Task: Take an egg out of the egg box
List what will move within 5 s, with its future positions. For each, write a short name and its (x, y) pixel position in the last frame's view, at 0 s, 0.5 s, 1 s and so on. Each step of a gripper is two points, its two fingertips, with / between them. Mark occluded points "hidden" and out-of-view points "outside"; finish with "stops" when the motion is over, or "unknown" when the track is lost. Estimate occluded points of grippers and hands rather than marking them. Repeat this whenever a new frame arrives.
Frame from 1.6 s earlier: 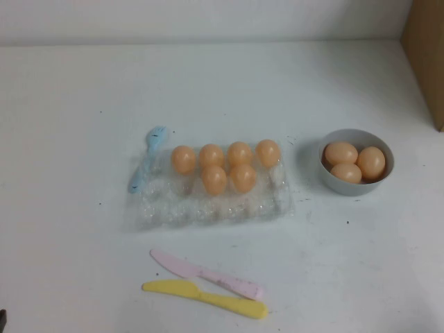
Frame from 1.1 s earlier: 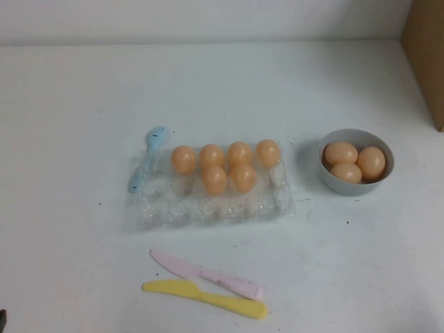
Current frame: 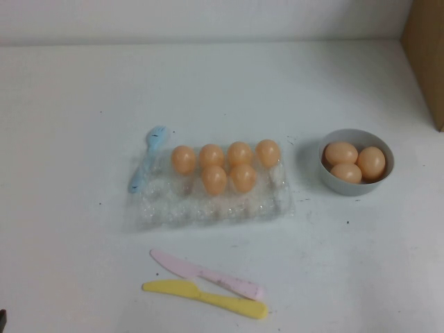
robot's right gripper: outside outside outside (358, 171)/(358, 170) (262, 173)/(260, 146) (243, 180)/(240, 155) (239, 182)/(236, 158) (239, 185)/(237, 161) (238, 188)/(236, 166) (238, 184)/(236, 168) (239, 152)/(239, 142)

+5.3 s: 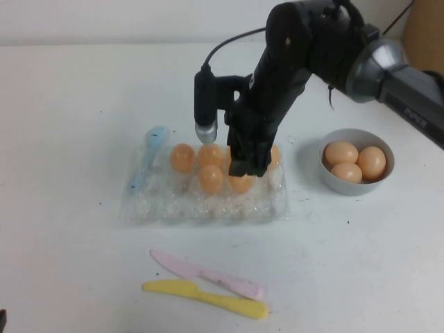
brown egg: (240, 179) (240, 179) (241, 178) (242, 170) (243, 161) (269, 155) (311, 150) (354, 145) (355, 147) stops
robot's right gripper: (235, 171)/(235, 147) (234, 188)/(233, 163) (237, 188)/(236, 164) (238, 188)/(238, 168) (236, 177)/(237, 157) (267, 128)/(270, 107) (340, 136)/(348, 118) (347, 145)/(359, 124) (338, 134)/(343, 128) (381, 78)/(381, 78) outside

